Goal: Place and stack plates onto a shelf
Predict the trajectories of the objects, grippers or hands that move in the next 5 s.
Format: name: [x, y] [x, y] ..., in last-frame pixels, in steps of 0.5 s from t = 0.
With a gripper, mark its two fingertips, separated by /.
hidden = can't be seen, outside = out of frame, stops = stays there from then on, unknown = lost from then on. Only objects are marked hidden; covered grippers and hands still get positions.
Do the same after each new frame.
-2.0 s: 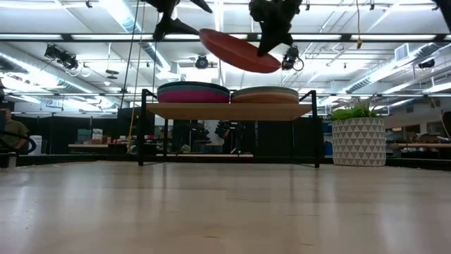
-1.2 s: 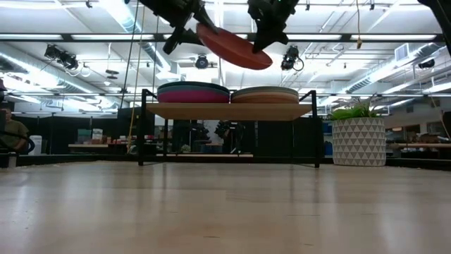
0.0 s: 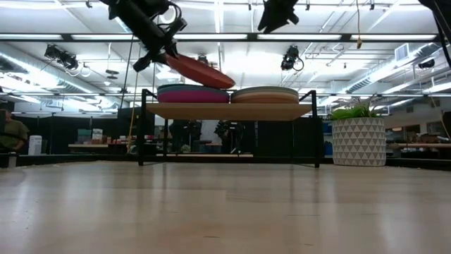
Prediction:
red plate: [199, 71] [196, 76] [192, 80] [190, 84] stops
robot's left gripper: [184, 69]/[186, 66] [172, 74]/[175, 72] [173, 84]/[176, 81] [163, 92]/[175, 83] [164, 90]/[175, 82] [162, 70]/[171, 64] [178, 35]/[181, 26] [174, 35]/[175, 24] [163, 59]/[164, 47] [153, 82]/[154, 70] [145, 92]/[146, 85]
robot's right gripper: [258, 30]/[263, 33] [260, 30]/[265, 34] [259, 29]/[264, 33] [258, 28]/[263, 33] [258, 27]/[262, 32] [262, 28]/[266, 34] [260, 30]/[263, 36] [268, 43]/[271, 50] [285, 53]/[287, 62] [303, 49]/[305, 61] [328, 56]/[330, 69]

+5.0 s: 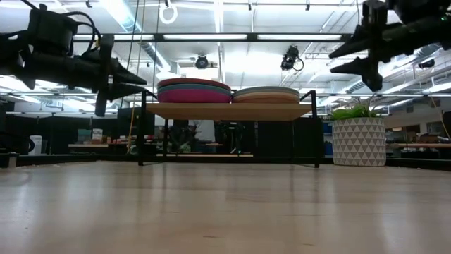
robot's left gripper: [145, 92]/[146, 85] [149, 72]/[149, 70] [147, 76]/[147, 76] [145, 62]/[145, 62] [140, 67]/[140, 67] [133, 101]/[134, 100] [130, 109]/[131, 108] stops
robot's right gripper: [328, 56]/[330, 69] [335, 72]/[335, 85] [336, 78]/[334, 85] [336, 69]/[336, 69] [333, 67]/[333, 68] [332, 73]/[332, 74] stops

